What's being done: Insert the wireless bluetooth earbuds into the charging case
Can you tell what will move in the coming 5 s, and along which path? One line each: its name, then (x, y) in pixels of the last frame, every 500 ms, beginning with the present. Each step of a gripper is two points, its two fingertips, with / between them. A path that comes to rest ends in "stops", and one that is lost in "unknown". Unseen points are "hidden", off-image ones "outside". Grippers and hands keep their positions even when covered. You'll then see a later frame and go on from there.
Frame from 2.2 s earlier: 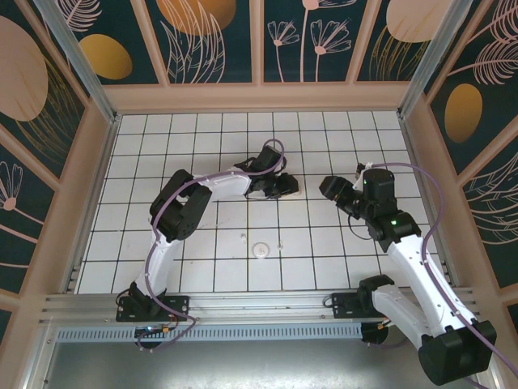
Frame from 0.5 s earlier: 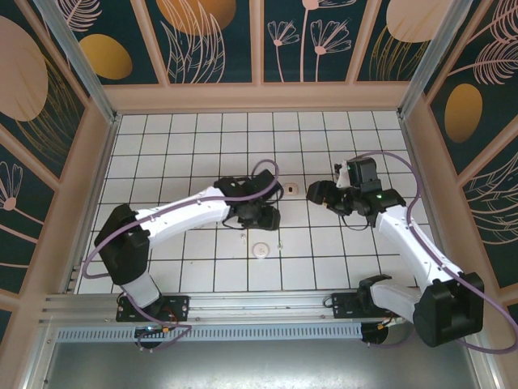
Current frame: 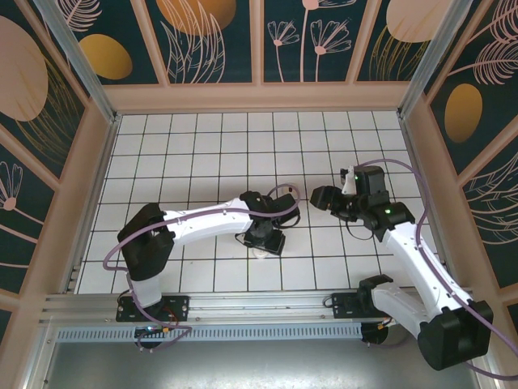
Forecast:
white round charging case: (261, 250) (261, 250) hidden hidden hidden hidden hidden hidden hidden (278, 232) (278, 229)
robot's left gripper: (258, 244)/(274, 249) (253, 248)/(270, 254) (252, 248)/(268, 254) (254, 249)/(268, 255) (255, 250)/(267, 255) (255, 249)/(265, 253) (252, 242)/(262, 246) (255, 229)/(264, 234) (266, 225)/(273, 233) (272, 226)/(277, 235) (273, 224)/(278, 233)
robot's right gripper: (311, 198)/(325, 204) (312, 199)/(325, 206) (313, 199)/(326, 206) (314, 201)/(327, 208) (314, 202)/(327, 209) (313, 202)/(326, 209) (304, 207)/(315, 212) (294, 213)/(303, 215) (288, 218)/(295, 219) (281, 227)/(288, 227) (280, 226)/(285, 227)

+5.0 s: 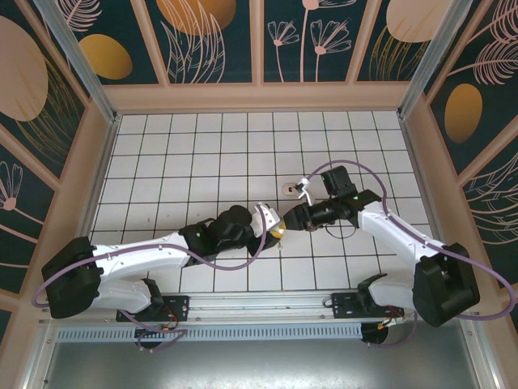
white round charging case: (278, 229) (279, 227) (282, 211) (280, 198) (278, 184) (277, 188) (275, 193) stops
robot's left gripper: (273, 224)/(278, 233) (274, 220)/(281, 232) (259, 193)/(277, 214) (249, 183)/(262, 200) (261, 183)/(268, 203) (266, 187)/(269, 202) (271, 192)/(272, 207) (272, 198)/(272, 205) (272, 197)/(272, 202) (272, 196)/(272, 199) (271, 194)/(272, 204)
robot's right gripper: (280, 226)/(285, 227) (280, 224)/(282, 224) (286, 211)/(287, 210) (285, 196)/(286, 195) (285, 187)/(285, 184) (284, 191)/(285, 188) (282, 200)/(281, 197) (280, 201)/(280, 198) (282, 205)/(282, 192) (280, 201)/(280, 191) (280, 198)/(280, 195)

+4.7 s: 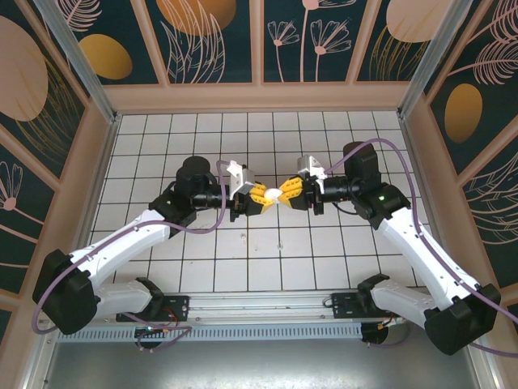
white round charging case: (274, 195) (273, 195) (273, 195) (273, 195) (273, 195) (270, 198) (254, 198) (240, 197) (235, 195) stops
robot's left gripper: (271, 196)/(272, 201) (271, 194)/(272, 206) (271, 198)/(272, 204) (271, 198)/(271, 203) (271, 199)/(271, 204) (269, 203)/(270, 207) (252, 199)/(253, 202) (238, 202)/(241, 205) (235, 200)/(237, 202) stops
robot's right gripper: (280, 197)/(280, 193) (279, 199)/(279, 196) (279, 202)/(278, 192) (281, 191)/(282, 179) (282, 186)/(284, 174) (283, 184)/(287, 171) (294, 175)/(305, 170) (290, 203)/(301, 205) (272, 224)/(283, 225) (267, 236)/(277, 236) (268, 239)/(279, 238)

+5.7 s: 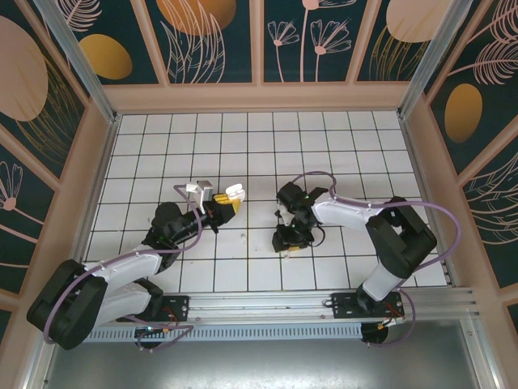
white wireless earbud: (287, 255) (287, 255) (287, 255) (287, 255) hidden hidden hidden hidden hidden (297, 250) (297, 250)
robot's right gripper: (278, 251)/(289, 250) (274, 247)/(285, 245) (274, 252)/(285, 250) (279, 256)/(290, 254) (284, 262)/(294, 261) (284, 254)/(295, 252) (287, 259)/(297, 256) (288, 263)/(298, 259) (290, 258)/(299, 256) (291, 241)/(303, 240) (289, 250)/(302, 248)

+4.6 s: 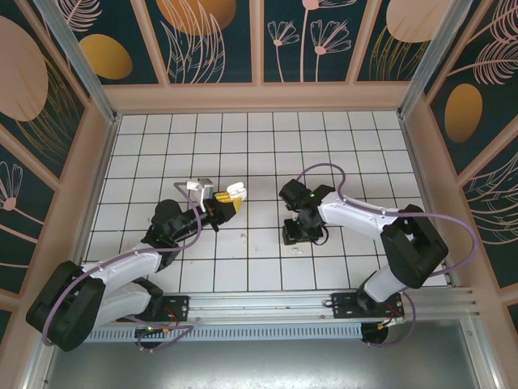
white round charging case: (236, 191) (236, 191) (236, 191) (236, 191) (235, 190) (235, 190) (235, 190) (237, 194) (242, 193) (246, 193) (248, 192)
robot's right gripper: (290, 242)/(302, 240) (290, 252)/(303, 250) (290, 258)/(302, 256) (292, 247)/(303, 245) (294, 245)/(304, 244) (297, 248)/(305, 247) (299, 248)/(304, 247) (291, 230)/(295, 230) (278, 192)/(283, 192) (261, 185)/(266, 185) (255, 184)/(260, 184)

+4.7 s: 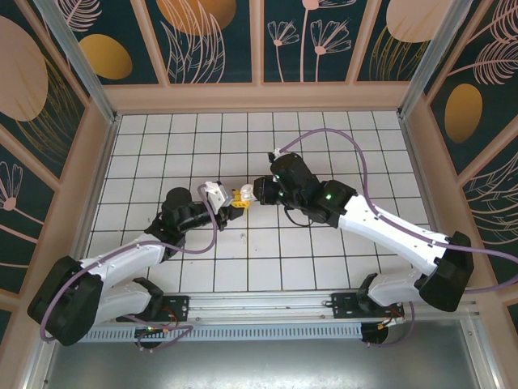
white round charging case: (248, 193) (248, 191) (249, 189) (246, 187) (240, 184) (229, 182) (207, 184) (195, 185) stops
white wireless earbud: hidden hidden hidden hidden hidden (230, 182) (208, 183) (196, 183) stops
robot's left gripper: (247, 197)/(248, 201) (247, 194)/(249, 197) (249, 193)/(251, 196) (249, 191)/(251, 194) (249, 189)/(251, 192) (229, 187)/(231, 189) (205, 191)/(207, 192) (197, 190)/(199, 191) stops
robot's right gripper: (257, 186)/(262, 186) (254, 185)/(259, 185) (254, 186)/(259, 186) (249, 186)/(259, 185) (258, 175)/(269, 175) (263, 188)/(273, 189) (248, 219)/(258, 219) (241, 236)/(250, 235) (240, 237)/(248, 236) (242, 237)/(248, 236) (243, 232)/(247, 232)

